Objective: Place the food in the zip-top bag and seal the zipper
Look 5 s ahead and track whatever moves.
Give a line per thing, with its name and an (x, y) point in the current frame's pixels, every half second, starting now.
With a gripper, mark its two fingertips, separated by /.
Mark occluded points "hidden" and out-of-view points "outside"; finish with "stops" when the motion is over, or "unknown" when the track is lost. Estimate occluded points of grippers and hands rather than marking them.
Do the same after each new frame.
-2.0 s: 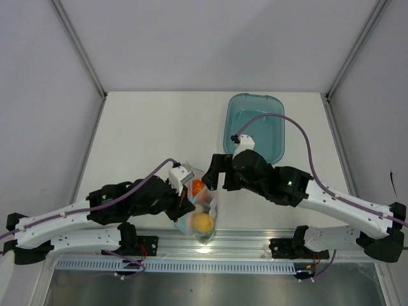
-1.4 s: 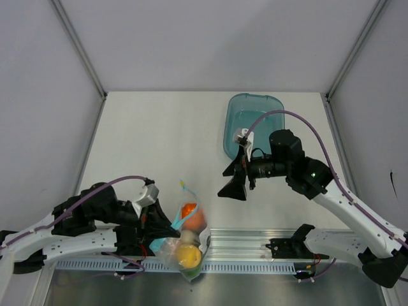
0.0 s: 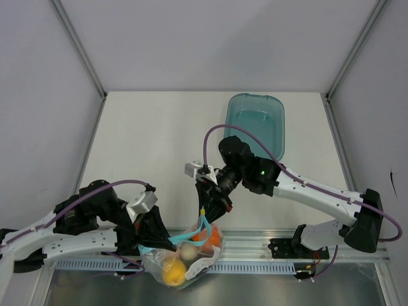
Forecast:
clear zip-top bag with food: (184, 254) (189, 228) (191, 223) (193, 224) (193, 224) (193, 224) (193, 224) (193, 224) (198, 224) stops
robot's left gripper: (178, 248)/(178, 248) (186, 206)/(194, 223) (185, 186)/(198, 202) (209, 181)/(215, 190) (214, 186)/(218, 192) (216, 189)/(216, 189) (216, 189)/(217, 192) (216, 191)/(216, 191) (216, 192)/(216, 192) (217, 196)/(217, 196) (217, 201)/(217, 201)
robot's right gripper: (198, 230)/(198, 230) (199, 213)/(199, 213) (208, 201)/(208, 201) (210, 204)/(210, 204) (210, 204)/(210, 204) (209, 204)/(209, 204) (208, 204)/(208, 204) (208, 202)/(208, 202) (213, 198)/(213, 198) (212, 205)/(215, 200) (217, 209)/(217, 205)

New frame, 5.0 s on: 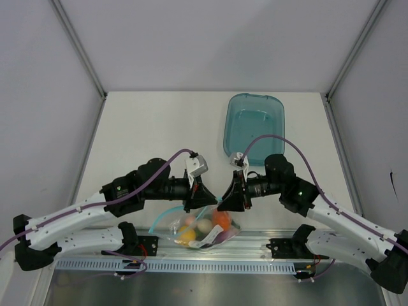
clear zip-top bag with food: (198, 226) (198, 227) (199, 224) (204, 222) (206, 224) (206, 226) (205, 226) (204, 223) (203, 221) (203, 208) (211, 203)
robot's left gripper: (217, 200)/(217, 200) (218, 201)/(218, 201) (217, 197)/(217, 197) (216, 193)/(216, 193) (208, 201)/(208, 201) (211, 205)/(211, 205) (213, 206)/(213, 206) (213, 205)/(213, 205) (214, 191)/(214, 191) (210, 193)/(210, 193) (199, 197)/(199, 197)
robot's right gripper: (217, 208)/(217, 205) (214, 206)/(214, 206) (213, 198)/(213, 198) (217, 191)/(217, 191) (220, 190)/(221, 188) (216, 199)/(216, 195) (217, 209)/(216, 205) (212, 208)/(212, 208) (215, 189)/(215, 189) (224, 171)/(224, 171) (239, 167)/(239, 167)

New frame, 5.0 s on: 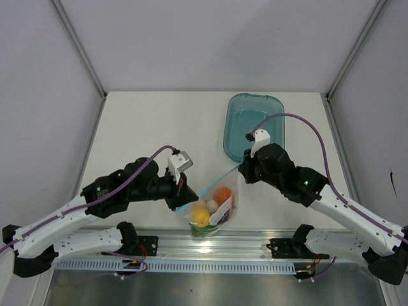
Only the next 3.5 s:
clear zip-top bag with food: (211, 203) (212, 201) (206, 200) (197, 200) (192, 163) (190, 154) stops
robot's left gripper: (198, 197)/(198, 197) (183, 202)/(183, 202) (173, 197)/(174, 198) (142, 180)/(164, 185) (147, 184)/(167, 190) (159, 185)/(178, 193) (170, 184)/(188, 192) (178, 185)/(196, 193)
robot's right gripper: (240, 167)/(240, 167) (245, 172)/(245, 172) (239, 174)/(239, 174) (214, 162)/(214, 162) (206, 126)/(206, 126) (200, 127)/(219, 124) (229, 150)/(252, 146) (251, 182)/(275, 181)

